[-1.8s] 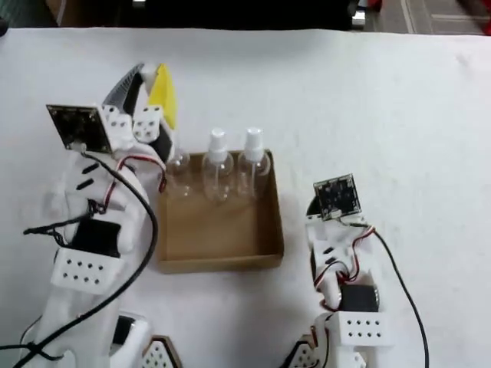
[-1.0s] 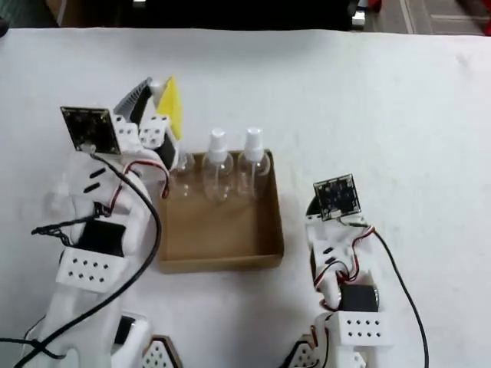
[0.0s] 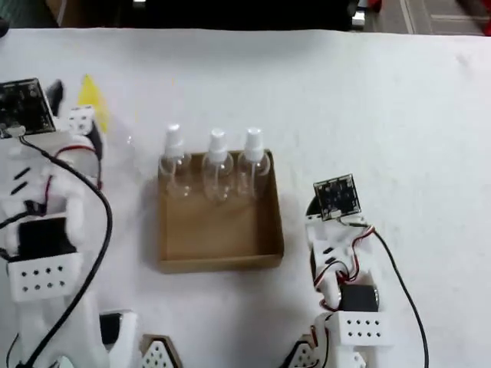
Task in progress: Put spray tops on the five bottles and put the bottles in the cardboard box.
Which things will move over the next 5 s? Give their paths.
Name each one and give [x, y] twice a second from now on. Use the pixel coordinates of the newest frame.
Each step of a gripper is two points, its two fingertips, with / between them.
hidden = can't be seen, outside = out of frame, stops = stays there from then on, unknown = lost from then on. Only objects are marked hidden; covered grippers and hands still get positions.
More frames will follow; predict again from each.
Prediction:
left gripper: [60, 80]/[87, 74] [81, 115]/[107, 127] [50, 160]/[77, 180] [51, 180]/[81, 203] [56, 189]/[79, 208] [56, 194]/[73, 208] [47, 196]/[63, 209] [48, 194]/[66, 208] [54, 195]/[74, 205] [35, 192]/[66, 185] [19, 190]/[63, 169]
right gripper: [317, 197]/[325, 197] [317, 197]/[325, 197] [317, 197]/[325, 197] [316, 198]/[324, 198] [316, 199]/[324, 199] [316, 198]/[324, 198] [316, 198]/[324, 198] [316, 198]/[324, 198] [317, 199]/[325, 199] [313, 200]/[320, 200] [307, 202]/[315, 200]

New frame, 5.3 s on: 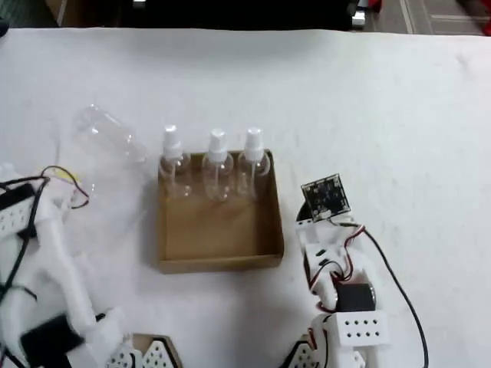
clear plastic bottle: [109, 134] [109, 134] [109, 134] [109, 134] [109, 134] [109, 134] [109, 134] [110, 140] [110, 146] [105, 140] [104, 138]
clear plastic bottle: [108, 184] [108, 184] [115, 183] [119, 183] stops
left gripper: [27, 195]/[74, 173] [31, 192]/[68, 165] [44, 195]/[84, 164] [66, 205]/[91, 176] [80, 207]/[96, 181] [46, 155]/[72, 137] [58, 101]/[93, 90] [77, 102]/[113, 103] [76, 121]/[109, 136] [92, 112]/[127, 130] [97, 103]/[132, 119]

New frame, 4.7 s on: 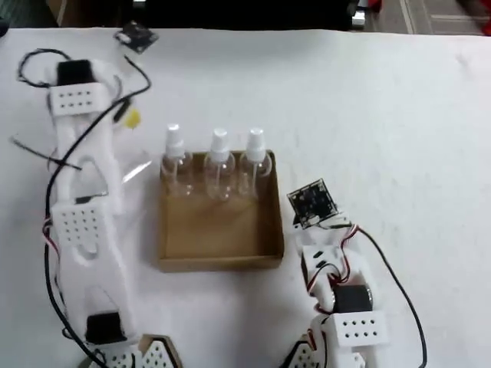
clear plastic bottle: [104, 138] [104, 138] [107, 138] [109, 136] [108, 127] [106, 119] hidden [87, 157] [146, 186] [173, 199] [180, 211]
left gripper: [98, 109]/[134, 127] [96, 100]/[130, 113] [106, 118]/[143, 137] [107, 127]/[131, 144] [104, 118]/[125, 133] [90, 104]/[112, 115] [52, 94]/[79, 100] [71, 120]/[98, 121] [137, 148]/[152, 149] [169, 165]/[183, 166] [179, 180]/[200, 184]

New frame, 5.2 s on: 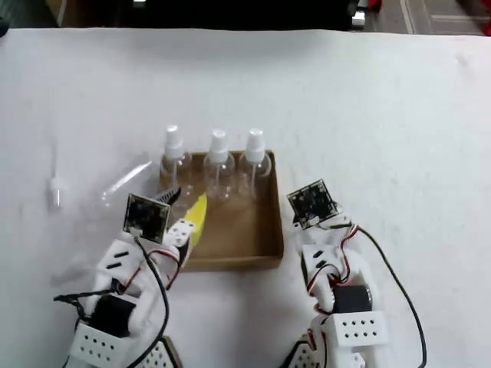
clear plastic bottle: [181, 218] [173, 235] stops
left gripper: [180, 187]/[205, 193] [175, 195]/[212, 206] [80, 173]/[122, 182] [46, 189]/[89, 199] [11, 205]/[55, 215] [19, 244]/[61, 232] [32, 265]/[77, 257] [37, 254]/[90, 238] [41, 244]/[104, 219] [41, 246]/[100, 220] [39, 251]/[92, 225]

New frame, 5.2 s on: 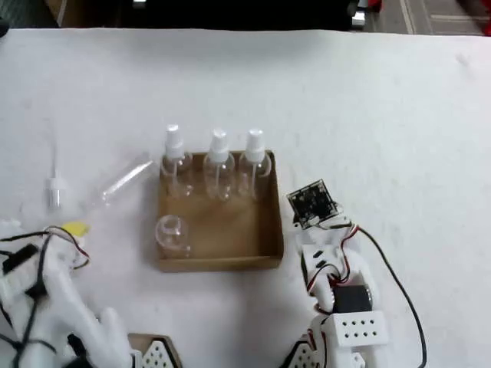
white spray top: [80, 261] [70, 264] [58, 263] [43, 259] hidden hidden hidden hidden [50, 186] [95, 180] [139, 173]
left gripper: [38, 253]/[88, 227] [40, 262]/[73, 242] [38, 267]/[58, 251] [18, 255]/[33, 239] [0, 204]/[0, 189] [2, 161]/[4, 149] [11, 164]/[23, 155] [20, 166]/[42, 162] [36, 167]/[66, 166] [82, 160]/[111, 163] [129, 154]/[157, 159]

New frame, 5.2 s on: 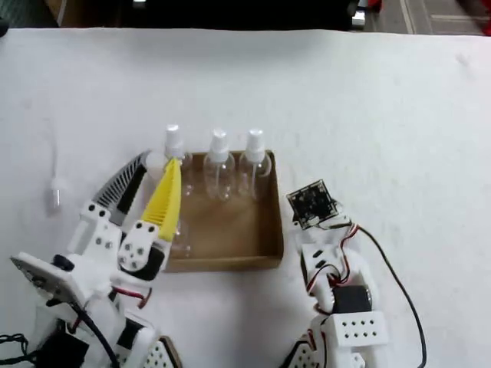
clear plastic bottle: [121, 181] [121, 181] [121, 181] [121, 181] [121, 181] [121, 181] [123, 182] [127, 183] [130, 185] stops
white spray top: [156, 170] [160, 186] [164, 202] [168, 219] [169, 222] stops
left gripper: [147, 152]/[175, 158] [151, 164]/[180, 169] [155, 176]/[185, 180] [159, 189]/[190, 191] [120, 188]/[159, 191] [56, 187]/[102, 193] [45, 192]/[88, 206] [52, 192]/[94, 207] [59, 192]/[99, 208] [74, 205]/[120, 216] [96, 228]/[150, 228]

